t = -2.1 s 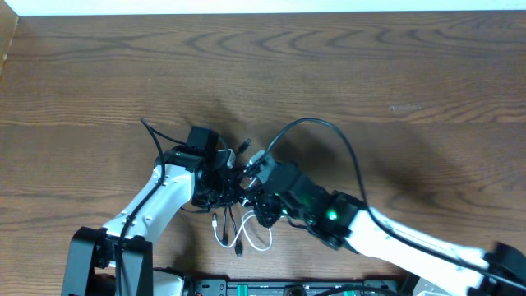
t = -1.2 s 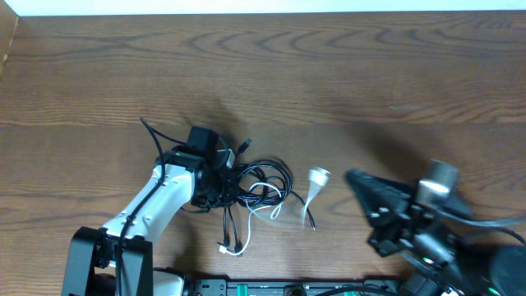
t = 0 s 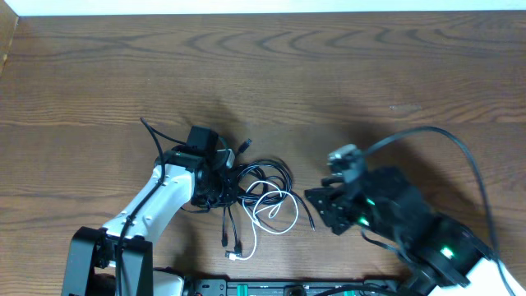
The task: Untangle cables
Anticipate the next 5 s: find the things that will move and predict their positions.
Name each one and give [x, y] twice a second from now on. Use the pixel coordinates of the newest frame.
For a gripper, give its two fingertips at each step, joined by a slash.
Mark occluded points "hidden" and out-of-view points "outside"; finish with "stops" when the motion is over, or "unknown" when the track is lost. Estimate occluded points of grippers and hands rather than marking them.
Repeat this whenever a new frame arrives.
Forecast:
right gripper: [306, 190]/[307, 197] [261, 210]/[260, 219] [252, 211]/[249, 223] [252, 213]/[249, 227] [250, 218]/[248, 225] [248, 219]/[247, 223] [245, 213]/[245, 217] [246, 212]/[245, 217] [249, 215]/[247, 222] [250, 216]/[247, 225] [248, 216]/[245, 227]

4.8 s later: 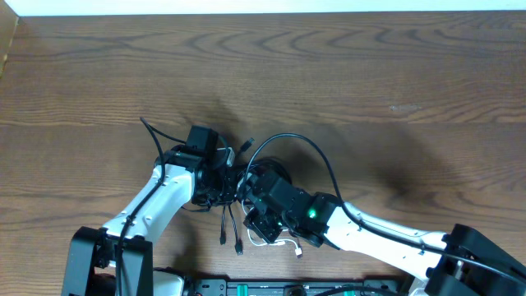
black cable bundle: [256, 189] [256, 189] [256, 189] [255, 194] [254, 198] [253, 200] [253, 200] [254, 213] [255, 234] [275, 210] [293, 190]
white cable: [265, 224] [265, 224] [265, 224] [262, 230] [259, 236] [258, 238] [258, 239] [261, 244] [265, 251] [290, 210] [303, 175]
left gripper: [237, 191]/[234, 196] [237, 191]/[234, 196] [237, 191]/[234, 196] [237, 191]/[235, 196] [237, 191]/[235, 196] [238, 191]/[235, 196] [238, 191]/[235, 196] [239, 192]/[237, 197] [242, 194]/[240, 199] [249, 193]/[247, 197] [262, 187]/[261, 191]
right gripper: [248, 214]/[245, 225] [247, 220]/[245, 230] [246, 221]/[245, 226] [249, 223]/[248, 229] [252, 225]/[251, 231] [250, 224]/[248, 233] [248, 228]/[246, 234] [248, 226]/[248, 230] [251, 219]/[251, 223] [292, 169]/[290, 173] [311, 140]/[309, 144]

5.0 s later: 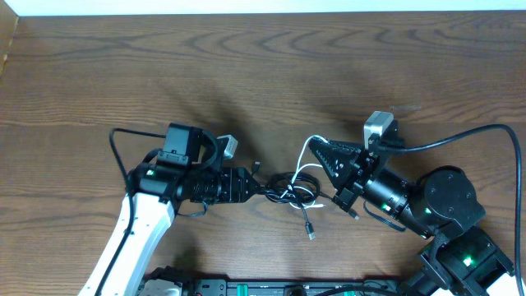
black cable bundle: [293, 190] [282, 199] [272, 208] [254, 210] [252, 194] [248, 209] [241, 195] [246, 194] [250, 188] [263, 176] [263, 171]
white cable: [303, 175] [301, 184] [298, 193] [304, 197] [304, 199] [298, 201] [274, 175] [274, 163] [275, 160] [279, 154] [278, 149]
left gripper: [262, 187]/[261, 191] [255, 191]/[253, 196] [247, 196]/[245, 201] [233, 195]/[231, 200] [233, 178]/[233, 183] [228, 186]/[225, 191] [215, 193]/[213, 198] [222, 192]/[220, 197] [229, 186]/[228, 191] [240, 178]/[239, 183] [242, 176]/[242, 181]
right gripper: [311, 140]/[309, 144] [320, 144]/[318, 148] [329, 148]/[326, 152] [345, 155]/[343, 160] [354, 167]/[353, 171] [333, 166]/[331, 170] [311, 187]/[310, 193] [281, 202]/[278, 211] [261, 202]/[257, 212] [259, 192]/[253, 202] [258, 186]/[251, 193]

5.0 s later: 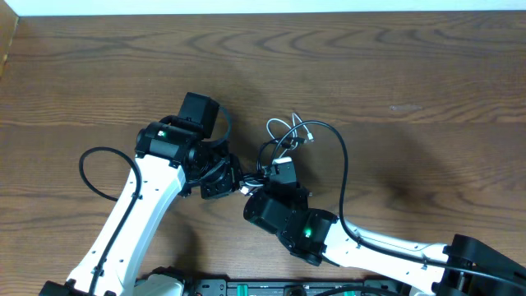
black cable bundle: [263, 171] [264, 167] [252, 177] [240, 187] [238, 203] [245, 204] [243, 207] [242, 208] [241, 209] [237, 207] [234, 206]
white cable: [278, 149] [278, 146] [274, 150] [271, 155] [266, 161] [260, 159] [265, 161] [263, 162] [261, 164] [259, 166] [257, 169]
left gripper: [242, 176]/[242, 181] [244, 173]/[243, 178] [231, 172]/[230, 177] [218, 171]/[217, 176] [214, 186]/[211, 190] [216, 189]/[213, 193] [218, 190]/[215, 195] [219, 189]/[216, 194] [219, 188]/[217, 193] [214, 188]/[212, 193] [209, 188]/[207, 193]
right gripper: [258, 186]/[251, 193] [258, 183]/[254, 186] [261, 198]/[258, 202] [265, 214]/[263, 218] [277, 211]/[275, 215] [306, 203]/[305, 207] [293, 213]/[292, 218] [269, 209]/[268, 216] [245, 206]/[244, 214] [252, 219]/[251, 229] [260, 233]/[259, 244]

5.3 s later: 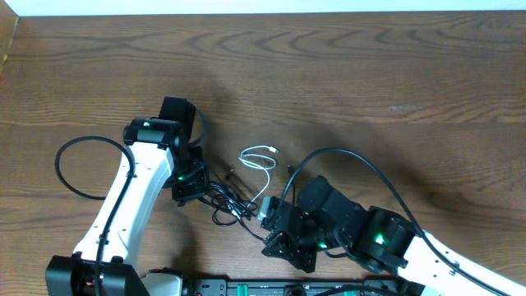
black cable bundle: [232, 205] [233, 206] [235, 206] [232, 215] [230, 224] [234, 225] [240, 213] [234, 212] stops
white cable: [256, 171] [255, 171] [255, 172] [253, 179] [251, 186] [250, 190] [253, 188] [252, 187] [252, 185] stops
left gripper: [206, 187]/[204, 192] [207, 190]/[204, 194] [208, 192]/[205, 197] [208, 192]/[204, 197] [207, 193]/[203, 197] [210, 194]/[206, 199] [212, 197]/[210, 202] [204, 204]/[201, 208] [201, 206]/[198, 210] [203, 205]/[199, 209] [207, 204]/[203, 208]
right gripper: [265, 242]/[263, 252] [255, 229]/[252, 240] [245, 216]/[242, 227] [246, 227]/[244, 236] [246, 239]/[245, 244] [251, 240]/[250, 245] [265, 214]/[265, 219] [311, 195]/[311, 200] [306, 207]/[304, 213] [280, 218]/[277, 226] [253, 220]/[251, 229]

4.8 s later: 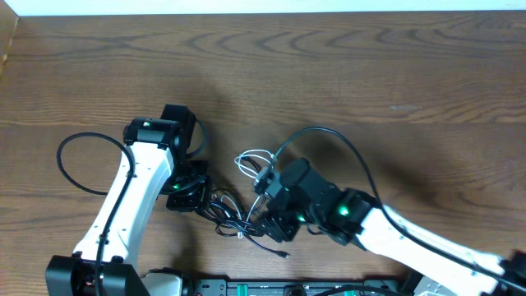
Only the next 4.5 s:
black cable bundle: [233, 213] [235, 212] [239, 215] [244, 215] [244, 199] [244, 186] [249, 188] [253, 191] [247, 189] [251, 191]
white cable: [251, 183] [251, 181] [256, 178] [262, 183] [263, 174] [263, 165] [265, 162] [267, 164] [261, 164] [258, 174]
left gripper: [205, 205]/[201, 209] [210, 203]/[206, 207] [215, 197]/[211, 201] [217, 194]/[214, 198] [216, 178]/[213, 183] [220, 164]/[217, 168] [245, 160]/[242, 164] [250, 160]/[247, 164] [238, 154]/[235, 158] [238, 146]/[236, 150]
right gripper: [259, 218]/[256, 227] [244, 224]/[242, 231] [247, 214]/[247, 219] [265, 228]/[265, 233] [276, 229]/[275, 235] [279, 225]/[278, 231] [254, 201]/[252, 209] [251, 207]/[250, 217] [244, 205]/[243, 215] [251, 212]/[248, 222]

